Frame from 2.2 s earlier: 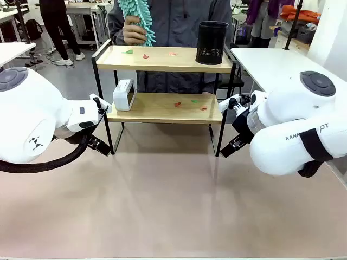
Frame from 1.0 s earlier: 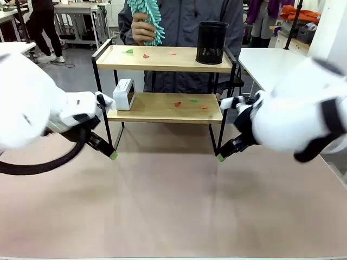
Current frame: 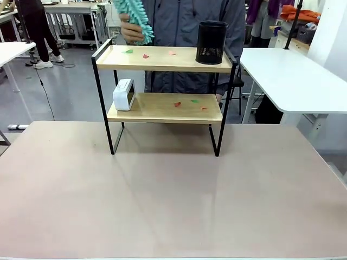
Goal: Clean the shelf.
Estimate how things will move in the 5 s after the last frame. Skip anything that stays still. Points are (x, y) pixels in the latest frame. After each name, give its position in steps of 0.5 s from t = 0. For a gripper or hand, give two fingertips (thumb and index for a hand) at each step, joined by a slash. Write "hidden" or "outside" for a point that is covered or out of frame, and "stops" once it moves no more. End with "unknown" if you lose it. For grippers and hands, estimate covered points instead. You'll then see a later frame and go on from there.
turquoise duster: (129, 6) (84, 25) (77, 47) (74, 52) (71, 50) (69, 49) (69, 49) (69, 48) (69, 48) (67, 47) (61, 44)
hand on the left: (129, 17)/(142, 29) (108, 31)/(117, 40) (104, 32)/(104, 45) (101, 34)/(101, 47) (100, 33)/(99, 46) stops
robot's left gripper: outside outside outside outside outside/(2, 63) (13, 37)/(16, 65) (44, 37)/(49, 67) (47, 39)/(52, 69) (52, 50)/(54, 59) (54, 53)/(54, 56) (54, 53)/(54, 57)

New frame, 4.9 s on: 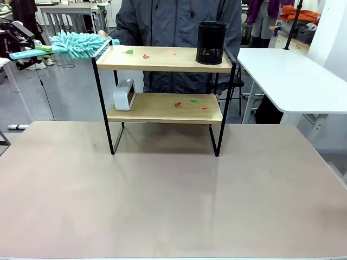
turquoise duster: (66, 47) (38, 30) (19, 27) (29, 83) (26, 141) (26, 143) (26, 143) (26, 137) (27, 109) (51, 40) (57, 38)
black mesh pen holder: (211, 43) (211, 43) (211, 43) (211, 43) (211, 43) (208, 38) (192, 17) (166, 5) (162, 9) (171, 4) (189, 3)
hand on the right: (214, 102)/(216, 110) (205, 102)/(207, 110) (198, 101)/(200, 109) (193, 97)/(196, 103) (175, 73)/(181, 72) (189, 11)/(216, 2) (180, 13)/(202, 1) (158, 3)/(165, 2) (154, 6)/(160, 7) (164, 2)/(171, 1) (182, 2)/(190, 1)
robot's left gripper: (54, 53)/(54, 57) (48, 50)/(49, 54) outside outside outside outside outside outside outside (7, 56)/(9, 59) (20, 59)/(20, 62)

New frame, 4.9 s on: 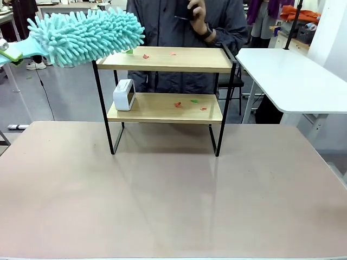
turquoise duster: (59, 43) (51, 16) (64, 11) (87, 30) (101, 49) (110, 52) (124, 55) (133, 66) (129, 74) (127, 67) (44, 20)
black mesh pen holder: (188, 3) (196, 2) stops
green paper scrap: (128, 51) (128, 51) (128, 51) (128, 51) (135, 51) (147, 53) (162, 55) hidden (188, 179) stops
red paper scrap: (146, 56) (146, 56) (146, 56) (146, 56) (146, 56) (150, 57) (159, 58) hidden (181, 173) stops
pink paper scrap: (172, 54) (172, 54) (172, 54) (172, 54) (172, 54) (172, 54) (175, 63) (188, 111) (192, 157) (190, 165) (190, 165)
hand on the right: (181, 2)/(189, 1) (189, 2)/(198, 4) (192, 2)/(201, 5) (192, 2)/(200, 5) (191, 2)/(200, 5) stops
robot's left gripper: (20, 59)/(21, 63) (30, 33)/(30, 37) (55, 22)/(53, 26) (79, 46)/(76, 48) (92, 65)/(89, 66) (98, 69)/(94, 71) (114, 69)/(110, 70) (124, 75)/(121, 76) (94, 85)/(94, 86) (90, 76)/(90, 77) outside

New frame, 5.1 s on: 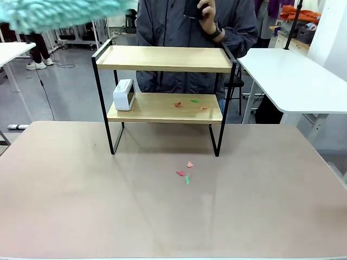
turquoise duster: (27, 11) (11, 60) (14, 102) (14, 96) (14, 96) (14, 96) (13, 91) (6, 47) (13, 64) (30, 130) (57, 130)
black mesh pen holder: (196, 2) (201, 10) (207, 40) stops
white digital clock: (124, 95) (124, 95) (124, 95) (124, 95) (124, 95) hidden (198, 4) (185, 2) (184, 2) (185, 1) (197, 1)
hand on the right: (189, 2)/(197, 6) (191, 8)/(209, 6) (193, 34)/(228, 10) outside (135, 76)/(138, 82) (180, 53)/(180, 56) (191, 8)/(192, 1) (182, 4)/(180, 0) (181, 4)/(179, 0) (182, 3)/(181, 0) (193, 3)/(192, 0)
robot's left gripper: outside outside outside outside outside outside outside outside outside outside (40, 146)/(41, 148)

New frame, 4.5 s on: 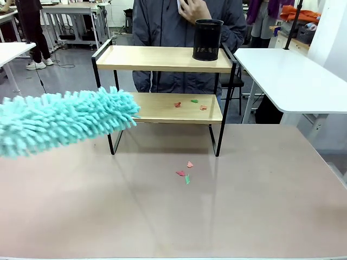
turquoise duster: (30, 130) (57, 130) (83, 128) (107, 122) (134, 116) (145, 106) (158, 106) (165, 109) (179, 113) (203, 116) (201, 114)
white digital clock: (185, 1) (197, 1) (204, 1) stops
red paper scrap: (177, 105) (177, 105) (177, 105) (177, 105) (177, 105) (177, 105) (177, 105) (185, 106) (189, 107) hidden (215, 151)
green paper scrap: (195, 101) (195, 101) (195, 101) (195, 101) (195, 101) (195, 101) (195, 101) (195, 101) (195, 101) hidden (229, 144)
pink paper scrap: (203, 108) (203, 108) (203, 108) (203, 108) (203, 108) (203, 108) (203, 108) (203, 108) (210, 112) (228, 122) (247, 147)
hand on the right: (182, 3)/(181, 0) (193, 3)/(192, 0) (201, 2)/(200, 0) stops
robot's left gripper: outside (40, 146)/(41, 148) (29, 157)/(30, 159) (87, 142)/(85, 145) (126, 137)/(123, 139) (141, 126)/(139, 128) (155, 126)/(152, 127) (159, 126)/(156, 128) (177, 136)/(173, 137) (199, 136)/(196, 138) (195, 130)/(192, 132)

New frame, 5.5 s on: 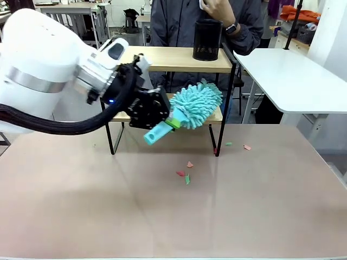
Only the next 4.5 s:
turquoise duster: (187, 111) (118, 125) (47, 104) (9, 68) (3, 57) (3, 57) (3, 57) (4, 53) (14, 58) (38, 138)
white digital clock: (207, 1) (205, 1) (187, 19) (154, 62) (137, 90) (134, 93) stops
hand on the right: (203, 2)/(202, 0) (202, 2)/(201, 0) (186, 17)/(184, 18) (156, 52)/(152, 60) (139, 76)/(137, 86) (159, 77)/(160, 86) (197, 95)/(199, 101) (226, 118)/(228, 124) stops
robot's left gripper: (179, 127)/(176, 129) (105, 141)/(103, 143) outside outside outside outside outside outside outside outside
robot's right gripper: outside outside outside outside outside outside outside outside (329, 111)/(330, 85) (286, 136)/(294, 118)

